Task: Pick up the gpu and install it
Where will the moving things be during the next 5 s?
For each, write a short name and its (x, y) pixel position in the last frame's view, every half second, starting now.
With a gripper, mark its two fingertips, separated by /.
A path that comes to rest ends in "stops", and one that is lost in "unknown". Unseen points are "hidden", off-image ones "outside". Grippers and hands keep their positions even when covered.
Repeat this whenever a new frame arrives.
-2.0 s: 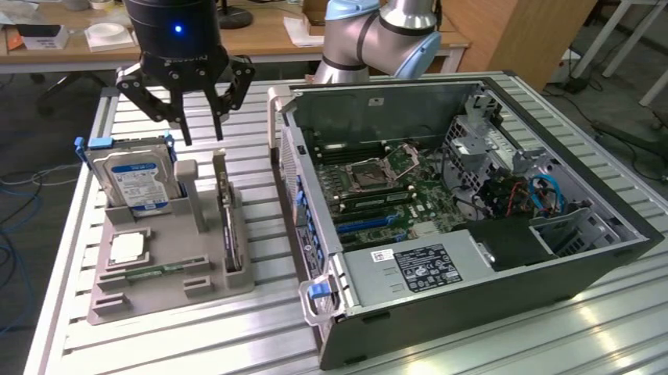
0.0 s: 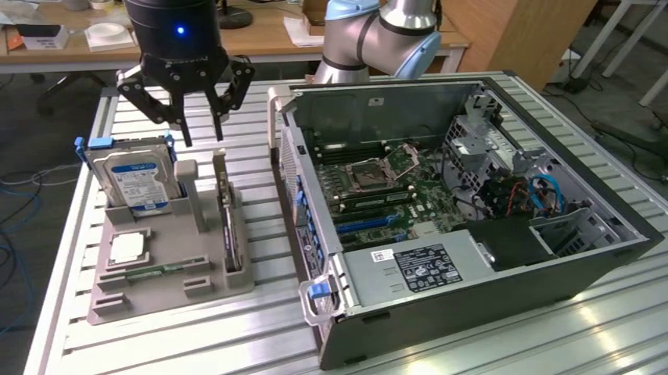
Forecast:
gripper: (217, 141)/(190, 146) (217, 141)/(190, 147) (217, 141)/(190, 147) (218, 142)/(191, 148) (220, 143)/(193, 149) (222, 144)/(195, 151) (223, 146)/(196, 152) (223, 148)/(196, 154) stops

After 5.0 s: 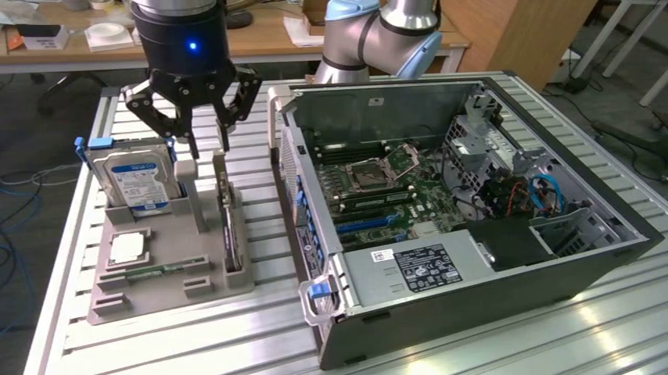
gripper: (223, 151)/(197, 158) (223, 153)/(197, 160) (224, 154)/(197, 161) (224, 155)/(197, 162) (224, 157)/(197, 165) (225, 163)/(198, 171) (225, 168)/(199, 176) (226, 170)/(199, 178) (228, 172)/(201, 180) stops

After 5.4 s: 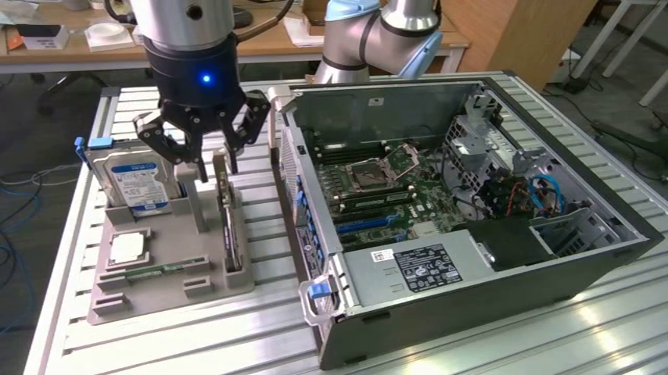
gripper: (231, 173)/(205, 181) (232, 174)/(206, 182) (232, 175)/(206, 183) (233, 176)/(206, 184) (233, 178)/(207, 186) (234, 180)/(207, 187) (235, 182)/(208, 189) (236, 185)/(209, 191) (236, 189)/(210, 193) (237, 192)/(210, 197) (237, 197)/(211, 201)

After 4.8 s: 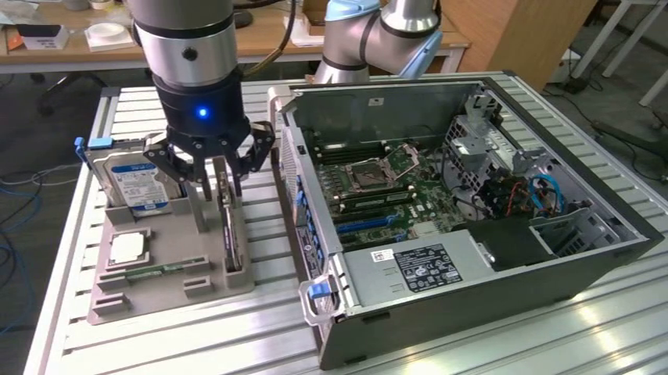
gripper: (237, 195)/(211, 199) (237, 199)/(211, 204) (237, 201)/(211, 206) (237, 203)/(211, 207) (237, 204)/(211, 208) (237, 205)/(212, 209) (237, 206)/(212, 210) (238, 207)/(212, 211) (238, 208)/(212, 212) stops

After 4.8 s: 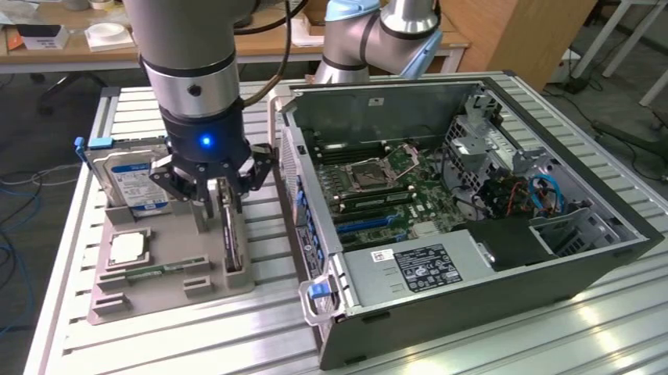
gripper: (238, 212)/(213, 216) (238, 213)/(213, 218) (239, 215)/(213, 219) (239, 218)/(214, 222) (238, 221)/(213, 225) (238, 223)/(214, 227) (238, 225)/(214, 229) (238, 227)/(214, 231) (238, 228)/(214, 232) stops

